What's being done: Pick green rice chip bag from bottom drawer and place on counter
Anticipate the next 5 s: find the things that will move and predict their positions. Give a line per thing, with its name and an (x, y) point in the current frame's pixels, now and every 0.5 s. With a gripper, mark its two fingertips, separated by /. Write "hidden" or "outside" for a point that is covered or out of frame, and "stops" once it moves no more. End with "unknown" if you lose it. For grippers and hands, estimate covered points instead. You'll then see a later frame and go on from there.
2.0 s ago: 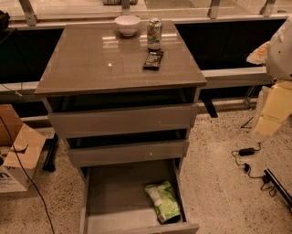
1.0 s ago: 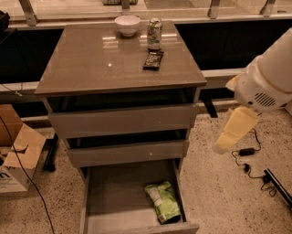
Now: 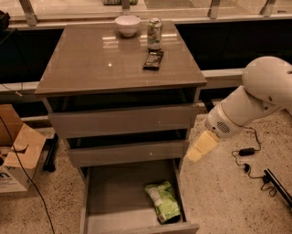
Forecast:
robot gripper with yellow fingers: (189, 161)/(191, 152) (178, 165)/(182, 157) (162, 171)/(167, 166) (159, 176)/(164, 172) (155, 181)/(162, 178) (151, 186)/(159, 184) (146, 188)/(158, 187) (145, 193)/(162, 193) (146, 197)/(166, 197) (147, 199)/(169, 200) (149, 202)/(167, 203)

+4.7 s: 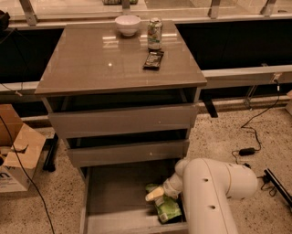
green rice chip bag: (164, 202) (156, 203) (153, 202) (153, 199) (152, 188) (149, 176) (146, 176) (148, 165) (151, 129) (147, 97) (146, 69)
robot gripper with yellow fingers: (147, 199)/(170, 202) (151, 203)/(166, 203) (152, 202)/(162, 202) (152, 200)/(159, 199) (150, 189)/(157, 189) (146, 178)/(152, 179) (144, 180)/(151, 182) (147, 171)/(154, 173) (153, 137)/(159, 138) (149, 105)/(155, 106) (148, 79)/(154, 79)

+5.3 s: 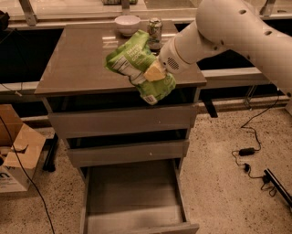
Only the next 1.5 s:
green rice chip bag: (141, 67) (126, 54) (113, 43) (106, 46)
robot gripper with yellow fingers: (143, 77)/(149, 77) (129, 64)/(135, 65) (116, 53)/(122, 53) (109, 54)/(115, 55)

